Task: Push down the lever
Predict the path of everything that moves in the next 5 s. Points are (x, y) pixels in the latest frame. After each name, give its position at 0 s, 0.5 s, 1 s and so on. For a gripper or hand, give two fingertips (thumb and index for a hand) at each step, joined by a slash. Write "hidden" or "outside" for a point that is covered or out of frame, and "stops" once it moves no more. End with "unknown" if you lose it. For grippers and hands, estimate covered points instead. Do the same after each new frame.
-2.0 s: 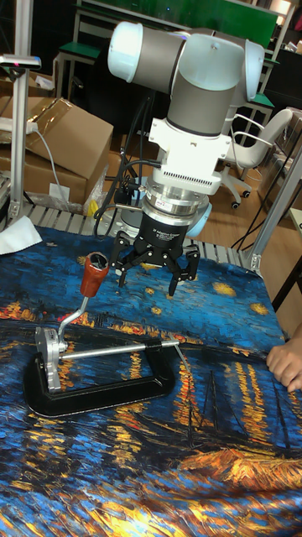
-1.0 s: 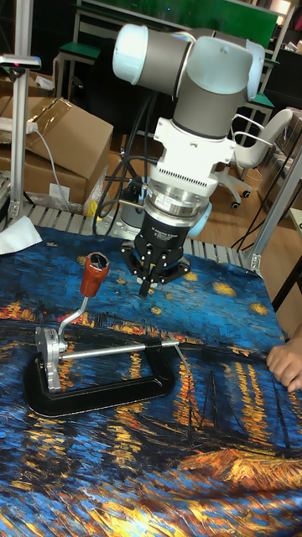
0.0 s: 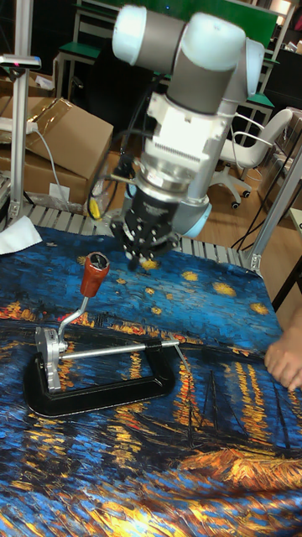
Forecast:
metal lever with red handle: (72, 318) (72, 318) (74, 318) (89, 320) (89, 320) (89, 320) (89, 320) (89, 320) (89, 320) (89, 320) (90, 322)
black C-clamp: (103, 380) (103, 381) (104, 382) (112, 388) stops
gripper: (130, 268)/(134, 269) (117, 257)/(121, 258) (111, 250)/(115, 251) (127, 259)/(131, 260) (141, 260)/(145, 261) (144, 262)/(148, 263) (142, 265)/(146, 266) (131, 262)/(135, 263) (119, 262)/(123, 263) (110, 267)/(114, 268) (109, 273)/(113, 274)
human hand: (300, 387)/(290, 389) (231, 370)/(217, 367) (190, 360)/(175, 355) (205, 374)/(191, 374) stops

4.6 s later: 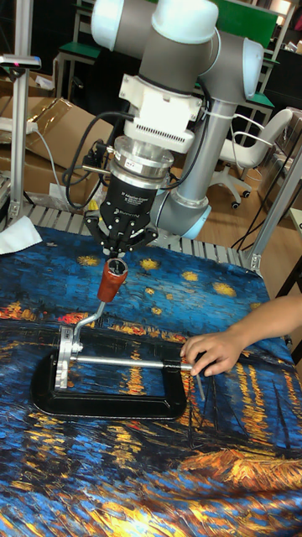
metal lever with red handle: (89, 320) (90, 323) (90, 326) (91, 330) (91, 335) (90, 342) (90, 348) (90, 353) (89, 358) (88, 362) (87, 366)
gripper: (109, 268)/(112, 269) (109, 274)/(113, 275) (109, 280)/(113, 281) (109, 288)/(113, 288) (109, 298)/(113, 299) (107, 313)/(112, 314) (106, 327)/(110, 328) (105, 338)/(109, 339) (103, 351)/(107, 352) (102, 360)/(106, 361) (100, 368)/(105, 369)

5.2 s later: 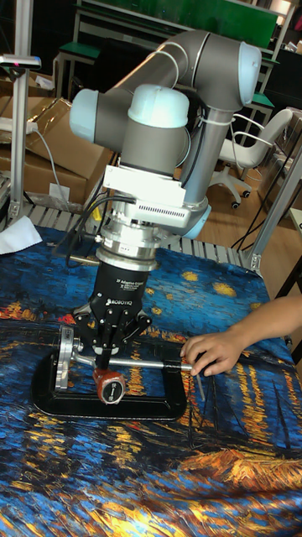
metal lever with red handle: (87, 367) (87, 367) (87, 367) (87, 369) (86, 373) (85, 380) (84, 387) (84, 394) (84, 396) stops
gripper: (100, 369)/(104, 370) (100, 364)/(104, 365) (100, 358)/(104, 359) (99, 358)/(104, 359) (99, 374)/(103, 375) (96, 388)/(101, 389) (93, 400)/(97, 401) (89, 412)/(94, 413) (90, 405)/(94, 406) (93, 385)/(97, 386) (95, 365)/(99, 366)

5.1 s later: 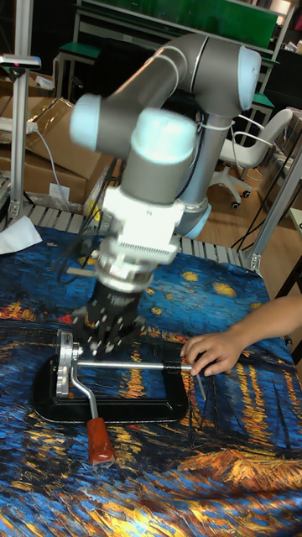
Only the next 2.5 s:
gripper: (96, 361)/(100, 362) (113, 361)/(118, 361) (131, 360)/(135, 361) (140, 350)/(144, 351) (149, 333)/(152, 334) (157, 316)/(161, 317)

